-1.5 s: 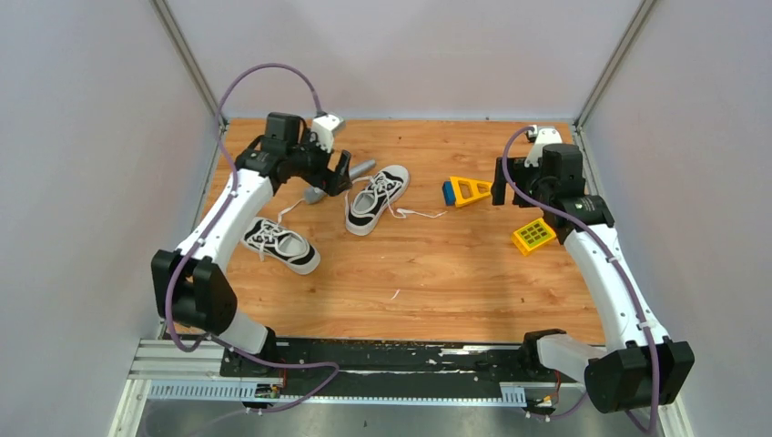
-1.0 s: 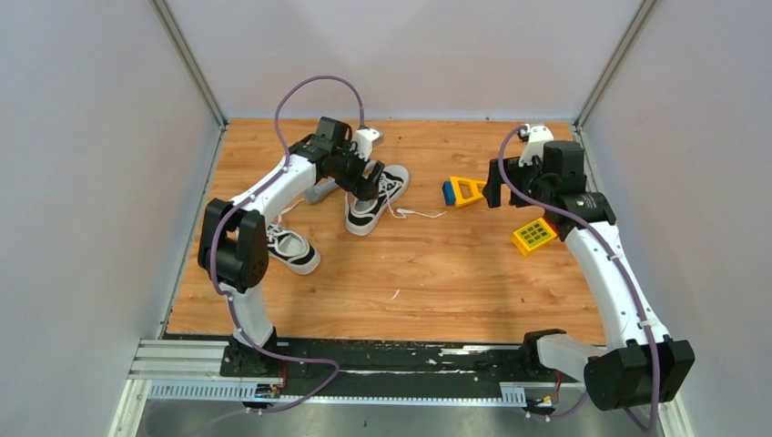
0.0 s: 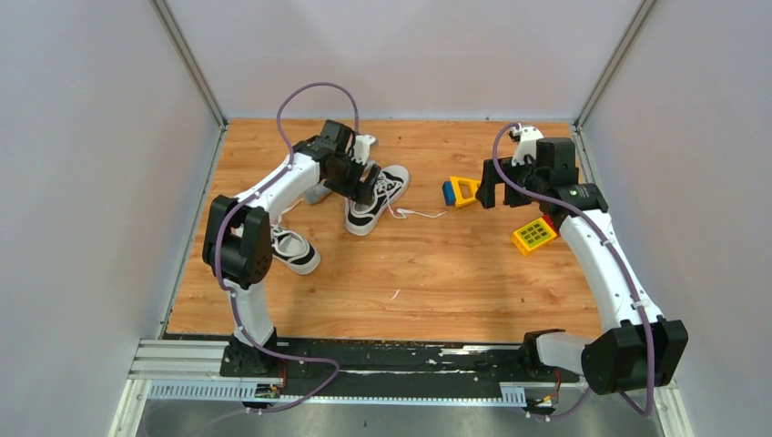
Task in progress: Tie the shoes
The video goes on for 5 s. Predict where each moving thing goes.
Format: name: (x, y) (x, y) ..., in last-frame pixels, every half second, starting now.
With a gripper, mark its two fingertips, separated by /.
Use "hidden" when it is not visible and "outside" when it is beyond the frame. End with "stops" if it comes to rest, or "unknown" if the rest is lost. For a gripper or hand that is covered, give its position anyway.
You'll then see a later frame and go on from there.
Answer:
black sneaker with white laces: (376, 199) (381, 203) (386, 207) (393, 232) (396, 247) stops
robot's left gripper: (350, 193)/(371, 203) (349, 198)/(359, 201) (368, 210)/(368, 210) (367, 234)/(367, 234) (384, 260)/(384, 260) (354, 208)/(367, 206) (334, 204)/(347, 200) (333, 205)/(347, 200) (337, 217)/(352, 209) (347, 216)/(354, 210) (348, 217)/(357, 210)
robot's right gripper: (477, 195)/(510, 190) (476, 195)/(510, 190) (472, 201)/(504, 197) (465, 212)/(493, 213) (457, 224)/(480, 238) (448, 203)/(466, 212) (443, 212)/(456, 217) (442, 216)/(443, 216) (454, 161)/(455, 162) (452, 188)/(452, 188) (452, 189)/(453, 189)

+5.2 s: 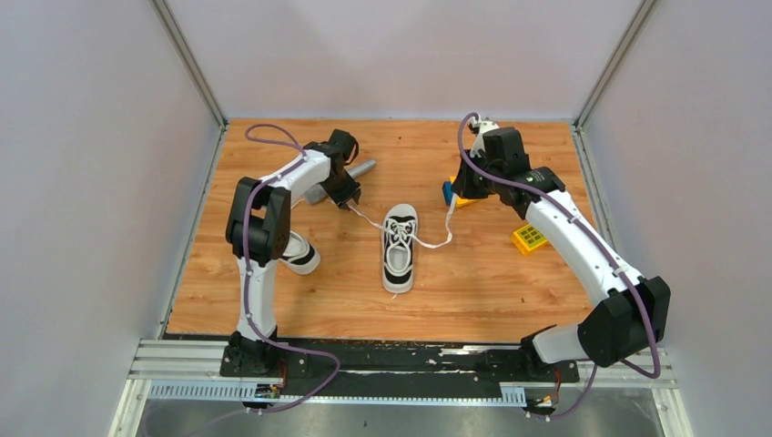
robot's left gripper: (351, 207)/(356, 204) (354, 206)/(355, 205) (355, 211)/(366, 204) (365, 211)/(365, 211) (382, 202)/(382, 202) (400, 205)/(400, 205) (359, 192)/(371, 195) (373, 206)/(385, 212) (376, 204)/(382, 208) (384, 210)/(384, 210) (385, 206)/(385, 206)
robot's right gripper: (453, 189)/(453, 189) (453, 186)/(453, 185) (454, 185)/(455, 185) (453, 186)/(454, 186) (452, 183)/(453, 183) (422, 167)/(422, 167) (416, 171)/(417, 171) (420, 174)/(420, 174) (422, 174)/(422, 174) (423, 173)/(423, 173) (412, 161)/(412, 160)

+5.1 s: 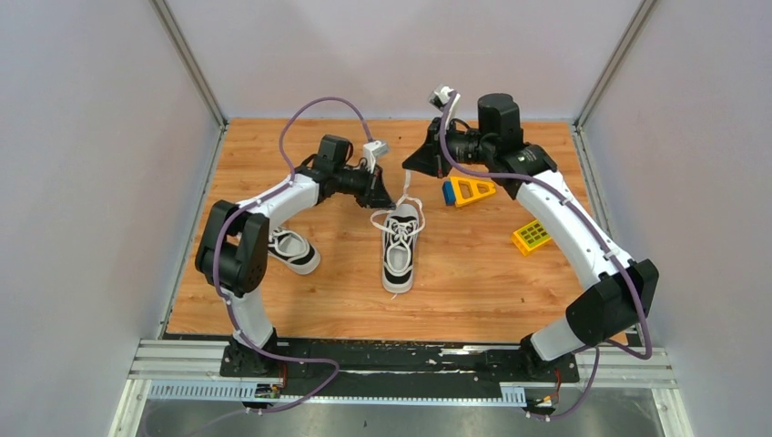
robot's left gripper: (395, 206)/(395, 206) (409, 216)/(409, 216) (411, 220)/(411, 220) (410, 219)/(410, 219) (405, 226)/(405, 226) (404, 222)/(405, 223) (380, 222)/(384, 230) (376, 223)/(381, 229) (364, 229)/(370, 233) stops
robot's right gripper: (403, 165)/(403, 164) (373, 190)/(373, 189) (359, 212)/(359, 200) (416, 201)/(417, 187) (414, 222)/(410, 206) (409, 218)/(409, 217) (410, 223)/(410, 222) (399, 225)/(399, 224) (396, 229)/(396, 228) (395, 227)/(395, 226) (398, 234)/(398, 233)

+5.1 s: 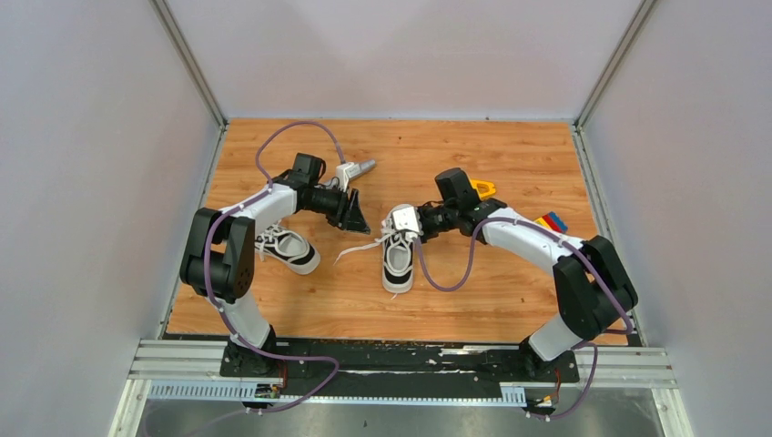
robot's left gripper: (364, 227)/(370, 231) (364, 227)/(370, 231) (362, 226)/(368, 229) (360, 227)/(366, 231) (359, 226)/(365, 230) (359, 226)/(365, 230) (358, 226)/(363, 230) (356, 231)/(361, 237) (365, 244)/(370, 252) (381, 236)/(386, 244) (380, 236)/(380, 236)
robot's right gripper: (398, 231)/(397, 231) (400, 231)/(399, 230) (410, 234)/(405, 219) (423, 230)/(419, 222) (410, 230)/(406, 222) (408, 237)/(403, 230) (409, 236)/(408, 235) (428, 233)/(427, 233) (439, 239)/(439, 239) (437, 237)/(437, 236) (443, 233)/(443, 232)

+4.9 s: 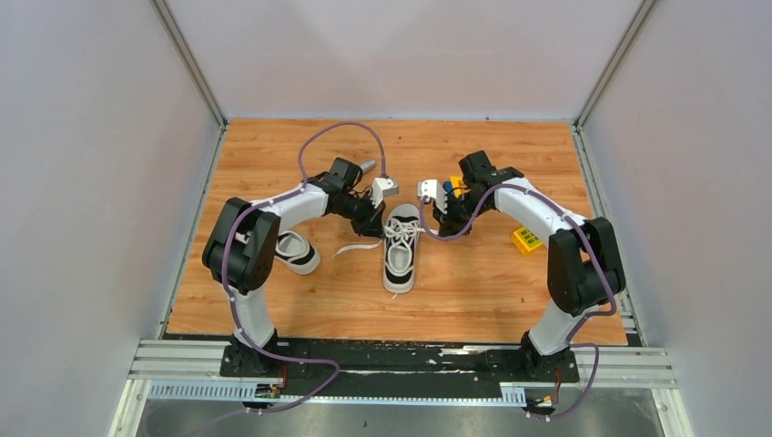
robot's left gripper: (385, 236)/(385, 236) (358, 226)/(358, 226) (365, 226)/(369, 230) (360, 234)/(365, 240) (357, 233)/(363, 239) (365, 230)/(370, 236) (379, 234)/(382, 237) (365, 221)/(365, 221) (345, 228)/(345, 228) (336, 236)/(336, 236) (329, 235)/(329, 235)
robot's right gripper: (440, 235)/(440, 235) (460, 231)/(461, 230) (454, 232)/(455, 226) (421, 226)/(418, 217) (420, 234)/(419, 227) (426, 219)/(426, 218) (436, 223)/(436, 223) (448, 222)/(448, 221) (482, 224)/(483, 223) (507, 243)/(507, 242) (515, 242)/(515, 241)

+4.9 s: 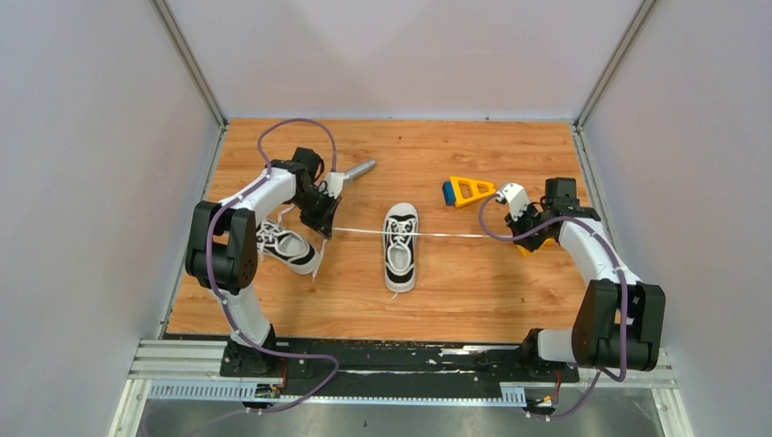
robot's left gripper: (329, 237)/(329, 237) (328, 235)/(328, 235) (345, 234)/(345, 234) (349, 215)/(357, 231) (380, 230)/(384, 242) (388, 233)/(391, 243) (390, 243)/(390, 243) (373, 237)/(377, 245) (381, 236)/(386, 245) (384, 243)/(384, 243) (371, 234)/(371, 234)
robot's right gripper: (514, 242)/(515, 241) (519, 242)/(519, 242) (487, 233)/(488, 232) (461, 239)/(464, 220) (427, 243)/(425, 231) (425, 238)/(425, 236) (429, 237)/(428, 237) (422, 226)/(422, 225) (415, 223)/(415, 223) (415, 224)/(415, 223) (423, 231)/(423, 230)

